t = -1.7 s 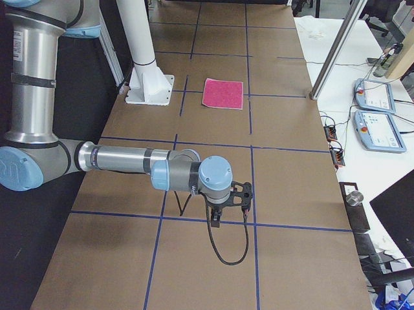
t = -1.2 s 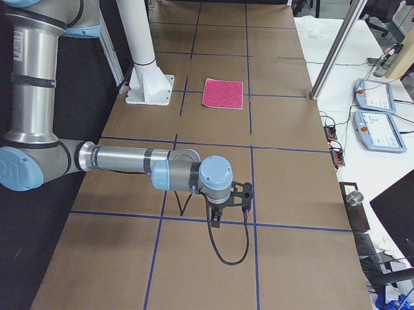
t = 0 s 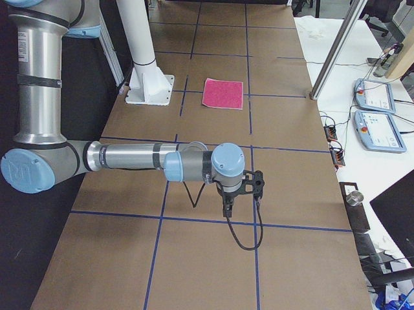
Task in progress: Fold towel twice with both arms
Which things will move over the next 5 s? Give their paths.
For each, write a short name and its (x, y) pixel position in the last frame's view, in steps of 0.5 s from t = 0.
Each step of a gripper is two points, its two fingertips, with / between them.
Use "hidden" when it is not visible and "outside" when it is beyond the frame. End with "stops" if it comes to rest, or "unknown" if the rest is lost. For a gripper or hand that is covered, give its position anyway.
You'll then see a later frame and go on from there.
robot's left gripper: outside (234, 2)/(233, 8) (229, 26)/(230, 32) (214, 51)/(216, 58) (209, 68)/(212, 74) (207, 76)/(209, 82) (206, 80)/(206, 82) stops
robot's right gripper: (232, 186)/(230, 209) (243, 167)/(244, 188) (249, 149)/(249, 169) (250, 130)/(248, 147) (243, 110)/(239, 125) (238, 103)/(234, 118) (238, 103)/(234, 117) (237, 103)/(233, 117) (229, 100)/(224, 113) (214, 95)/(209, 107) (207, 98)/(202, 108)

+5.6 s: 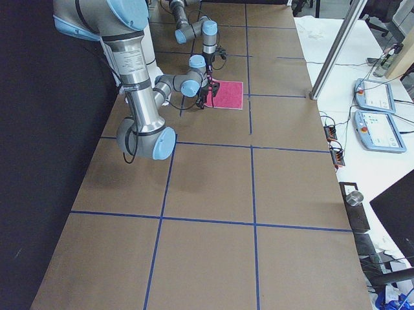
pink and grey towel: (223, 94) (223, 94) (223, 94) (224, 94) (225, 94) (228, 94) (230, 94) (231, 94) stops
robot's left gripper: (207, 79)/(207, 79) (207, 79)/(207, 79) (207, 79)/(207, 79) (207, 79)/(207, 79) (210, 78)/(210, 78) (219, 77)/(219, 77) (226, 78)/(226, 78) (228, 78)/(228, 78) (234, 78)/(234, 78) (241, 75)/(245, 80) (241, 73)/(247, 80)
robot's right gripper: (205, 103)/(202, 109) (205, 102)/(203, 107) (205, 102)/(202, 107) (203, 103)/(203, 103) (209, 100)/(209, 100) (216, 100)/(216, 100) (223, 101)/(223, 101) (229, 102)/(229, 102) (240, 102)/(239, 103) (250, 99)/(245, 107) (256, 95)/(250, 106)

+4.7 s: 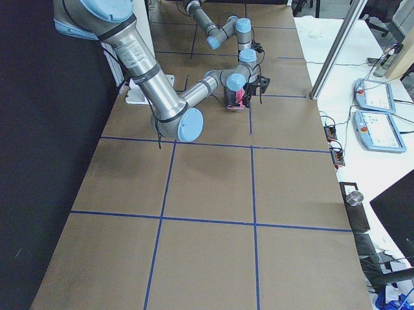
pink and grey towel: (235, 94) (234, 95) (234, 95) (234, 95) (234, 95) (235, 96) (236, 97) (237, 100) stops
robot's left gripper: (242, 73)/(248, 79) (235, 75)/(241, 81) (225, 77)/(231, 83) (223, 79)/(229, 84) (224, 82)/(227, 84) (226, 81)/(226, 81) (227, 79)/(227, 79) (234, 91)/(234, 91) (239, 101)/(240, 101) (236, 103)/(240, 106) (236, 95)/(244, 101)
robot's right gripper: (253, 97)/(247, 107) (259, 96)/(253, 107) (260, 98)/(255, 110) (259, 101)/(255, 113) (259, 103)/(254, 114) (258, 106)/(254, 118) (255, 109)/(251, 121) (248, 116)/(245, 129) (245, 126)/(242, 139) stops

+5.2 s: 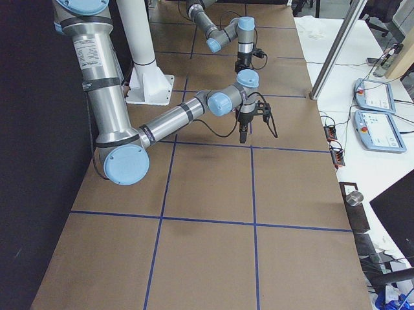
robot's left gripper: (239, 84)/(247, 90) (236, 52)/(241, 57) (242, 23)/(245, 29) outside/(246, 5) outside outside outside stops
robot's right gripper: (243, 128)/(242, 142) (242, 141)/(244, 158) (236, 170)/(242, 189) (229, 184)/(235, 206) (225, 191)/(229, 213) (220, 192)/(222, 215) (219, 197)/(220, 220) (219, 199)/(219, 223) (219, 203)/(219, 227) stops

